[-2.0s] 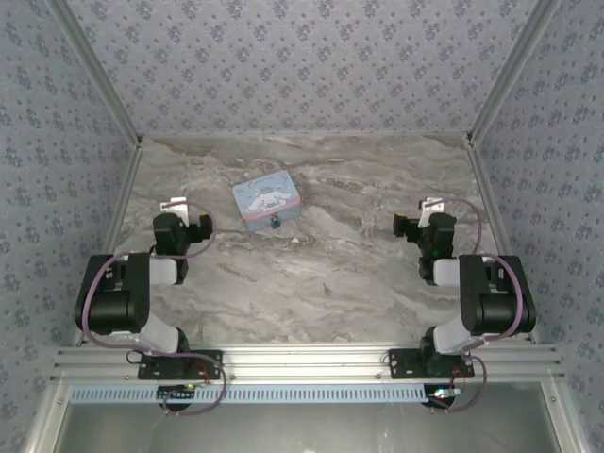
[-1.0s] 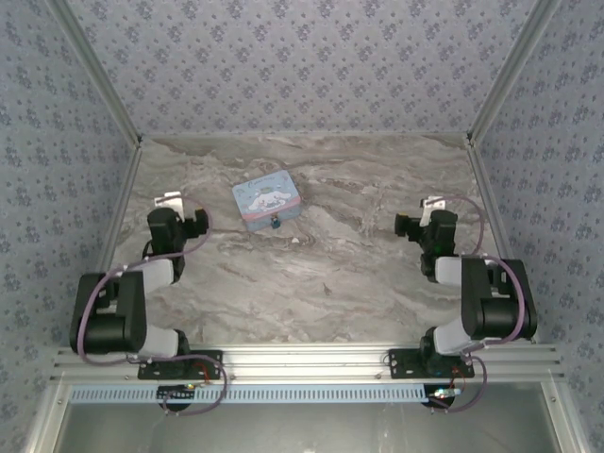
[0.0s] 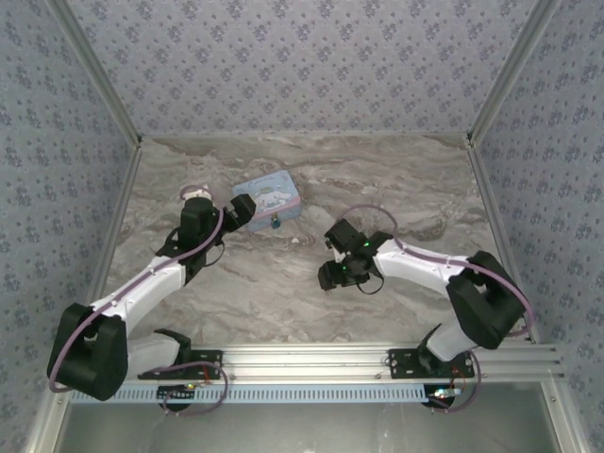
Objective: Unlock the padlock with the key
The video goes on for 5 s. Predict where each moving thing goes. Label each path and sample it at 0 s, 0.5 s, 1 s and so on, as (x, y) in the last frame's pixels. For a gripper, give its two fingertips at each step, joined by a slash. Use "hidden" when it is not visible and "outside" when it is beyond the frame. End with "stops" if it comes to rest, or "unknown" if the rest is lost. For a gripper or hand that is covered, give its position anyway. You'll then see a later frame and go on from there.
small metal key: (327, 289) hidden hidden hidden hidden hidden hidden (338, 222) (334, 221) stops
robot's left gripper: (226, 214)/(249, 200) (226, 214)/(249, 199) (225, 213)/(249, 199) (225, 215)/(249, 200) (225, 215)/(248, 200) (225, 214)/(248, 199) (249, 194)/(268, 189) (310, 185)/(317, 193) (334, 199)/(337, 205) (339, 207)/(339, 207) (339, 206)/(339, 206)
robot's right gripper: (326, 282)/(344, 279) (320, 288)/(334, 285) (321, 292)/(331, 288) (322, 292)/(329, 289) (331, 291)/(334, 289) (339, 287)/(339, 287) (339, 250)/(339, 250) (338, 226)/(338, 226) (336, 222)/(336, 222) (337, 217)/(337, 217) (335, 217)/(337, 214)

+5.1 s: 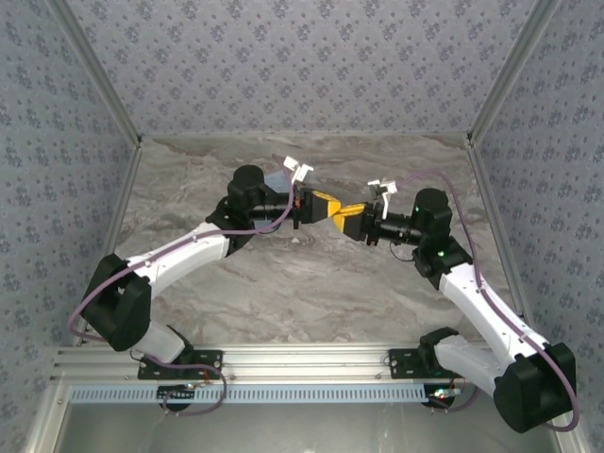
light blue cartoon tin box: (268, 201) (268, 201) (268, 201) (268, 201) (268, 201) (268, 201) (284, 210) (302, 219) (307, 222) stops
small blue padlock: (276, 223) (276, 223) (276, 223) (276, 223) (276, 223) (276, 223) (282, 231) (288, 240) stops
small metal key: (333, 216) (334, 214) (334, 213) (336, 217) (346, 230) (350, 232) (361, 234) (372, 235) (374, 238) (370, 238) (366, 236)
robot's left gripper: (339, 205)/(339, 205) (339, 205)/(339, 205) (338, 204)/(338, 204) (311, 181)/(321, 189) (284, 190)/(304, 189) (288, 194)/(311, 196) (298, 206)/(321, 210) (318, 229)/(338, 235) (298, 207)/(324, 217) (263, 233)/(287, 239) (278, 248)/(297, 254)
robot's right gripper: (334, 218)/(337, 214) (335, 217)/(337, 214) (335, 215)/(336, 215) (339, 221)/(339, 221) (348, 234)/(348, 233) (352, 237)/(352, 237) (364, 237)/(364, 237) (375, 240)/(375, 240) (375, 244)/(375, 244) (370, 244)/(370, 244) (365, 241)/(365, 241)

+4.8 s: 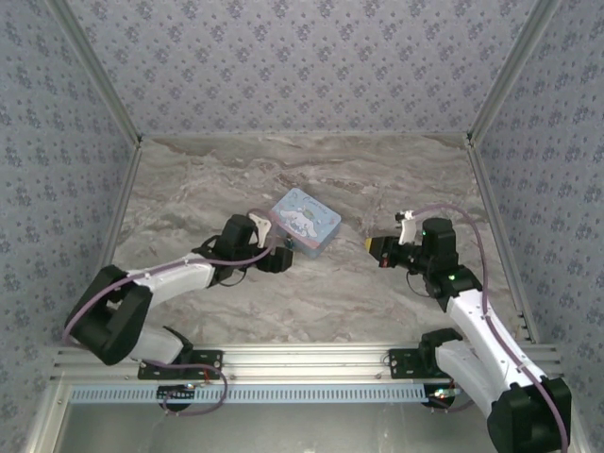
small blue padlock: (290, 243) hidden hidden hidden hidden hidden hidden (308, 232) stops
small metal key: (367, 237) (364, 235) (364, 234) (364, 234) (364, 235) (362, 236) (346, 247) (330, 257) (321, 259) (318, 250) (315, 245)
robot's left gripper: (269, 250)/(291, 256) (280, 245)/(299, 250) (282, 240)/(295, 244) (284, 242)/(296, 245) (286, 243)/(295, 247) (291, 244)/(298, 247) (294, 245)/(299, 246) (296, 239)/(300, 238) (305, 236)/(309, 235) stops
robot's right gripper: (367, 242)/(367, 242) (365, 240)/(365, 240) (364, 240)/(364, 240) (364, 238)/(364, 238) (364, 240)/(364, 240) (363, 241)/(363, 241) (362, 242)/(362, 241) (334, 267)/(334, 267) (321, 264)/(321, 264) (321, 257)/(321, 257) (318, 252)/(318, 251)

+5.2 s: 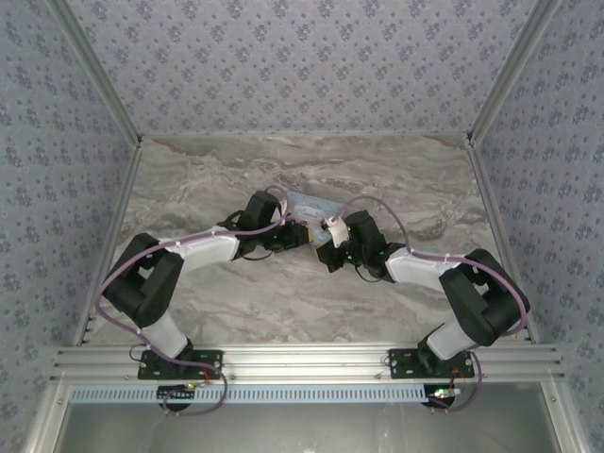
small blue padlock: (311, 235) (311, 233) (311, 232) (312, 231) (313, 229) (314, 227) (314, 226) stops
small metal key: (314, 244) (314, 243) (314, 242) (314, 240) (315, 238) (317, 235) (321, 236) (320, 235) (315, 233) stops
robot's left gripper: (306, 240)/(310, 239) (307, 239)/(310, 238) (308, 239)/(311, 237) (308, 238)/(312, 237) (310, 233)/(313, 231) stops
robot's right gripper: (317, 251)/(317, 250) (317, 249)/(317, 249) (316, 247)/(317, 247) (315, 244)/(315, 244) (317, 237)/(317, 237) (318, 235)/(318, 235) (326, 240)/(332, 238) (322, 238)/(329, 235) (315, 237)/(321, 235) (315, 235)/(318, 235) (317, 232)/(317, 232)

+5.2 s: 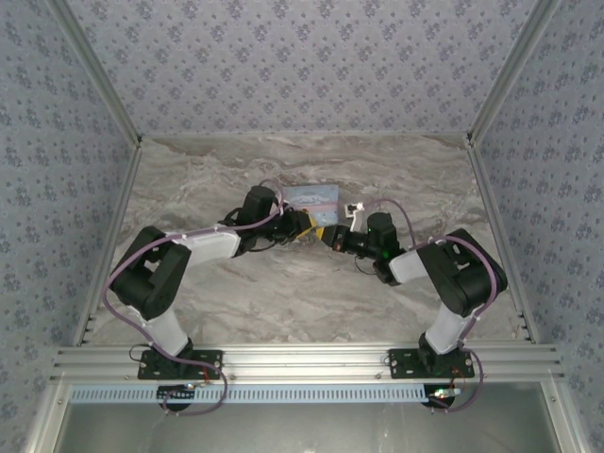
robot's left gripper: (311, 228)/(313, 225) (311, 225)/(313, 222) (309, 222)/(312, 219) (309, 221)/(312, 218) (308, 228)/(314, 222) (303, 238)/(311, 229) (307, 233)/(311, 228) stops
robot's right gripper: (317, 232)/(317, 232) (317, 228)/(317, 228) (316, 225)/(316, 225) (315, 224)/(315, 225) (309, 231)/(309, 231) (311, 236)/(311, 236) (310, 236)/(310, 236) (312, 236)/(315, 241) (315, 245)/(333, 241) (316, 258)/(330, 238) (315, 251)/(324, 235)

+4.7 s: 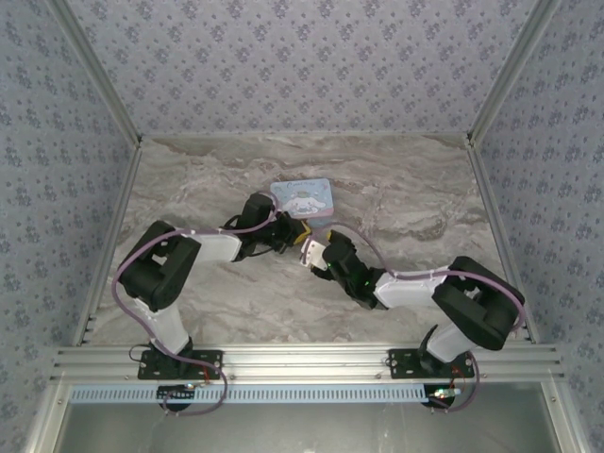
small blue padlock: (307, 227) (307, 227) (306, 226) hidden hidden hidden (322, 227) (328, 228) (326, 232) stops
small metal key: (309, 235) hidden hidden hidden hidden hidden (324, 233) (328, 235) (324, 239) stops
robot's left gripper: (307, 233)/(307, 232) (307, 232)/(307, 232) (307, 232)/(307, 232) (306, 231)/(307, 230) (299, 230)/(304, 222) (278, 229)/(285, 216) (271, 228)/(280, 212) (270, 231)/(280, 215) (267, 229)/(280, 213) (275, 218)/(288, 202) (286, 222)/(297, 209)
robot's right gripper: (317, 255)/(329, 236) (312, 243)/(319, 230) (310, 240)/(314, 232) (310, 235)/(310, 235) (312, 235)/(313, 234) (316, 237)/(317, 237) (326, 235)/(326, 235) (332, 240)/(337, 240) (338, 230)/(353, 234) (326, 217)/(342, 222) (317, 218)/(332, 223)

